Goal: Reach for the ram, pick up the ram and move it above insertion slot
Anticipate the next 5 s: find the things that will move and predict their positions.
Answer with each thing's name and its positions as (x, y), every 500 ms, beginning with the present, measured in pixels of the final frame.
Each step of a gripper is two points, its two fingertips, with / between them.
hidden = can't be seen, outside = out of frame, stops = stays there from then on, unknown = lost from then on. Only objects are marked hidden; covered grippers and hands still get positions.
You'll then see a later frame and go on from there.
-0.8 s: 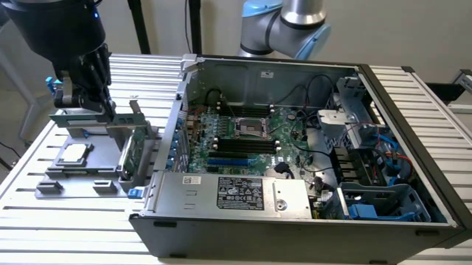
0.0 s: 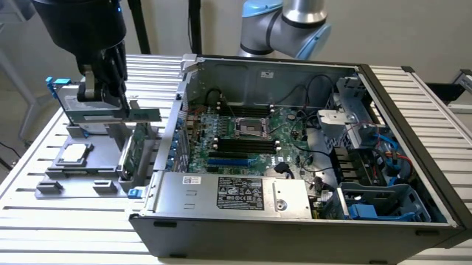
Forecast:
green RAM stick: (114, 116) (124, 113) (133, 111) (142, 108) (152, 105) (161, 103) (170, 100) (178, 98) (187, 95) (195, 93) (204, 91)
gripper: (139, 115)/(139, 116) (149, 112)/(149, 114) (159, 110)/(159, 111) (168, 107)/(168, 109) (177, 105)/(177, 106) (185, 102)/(185, 104) (193, 100)/(194, 101) (201, 97)/(202, 98) (209, 95)/(210, 96) (217, 92)/(217, 94) (225, 90)/(225, 91)

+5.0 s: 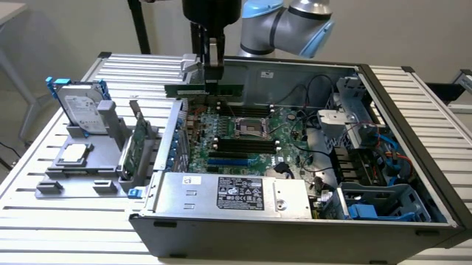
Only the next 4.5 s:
green RAM stick: (204, 91) (212, 88) (221, 86) (228, 84) (234, 81) (239, 79) (244, 76) (247, 75) stops
gripper: (225, 90)/(225, 91) (232, 88)/(233, 89) (240, 86)/(240, 87) (246, 84)/(247, 85) (252, 81)/(253, 82) (257, 79)/(258, 80) (261, 77)/(262, 78) (264, 75)/(264, 76) stops

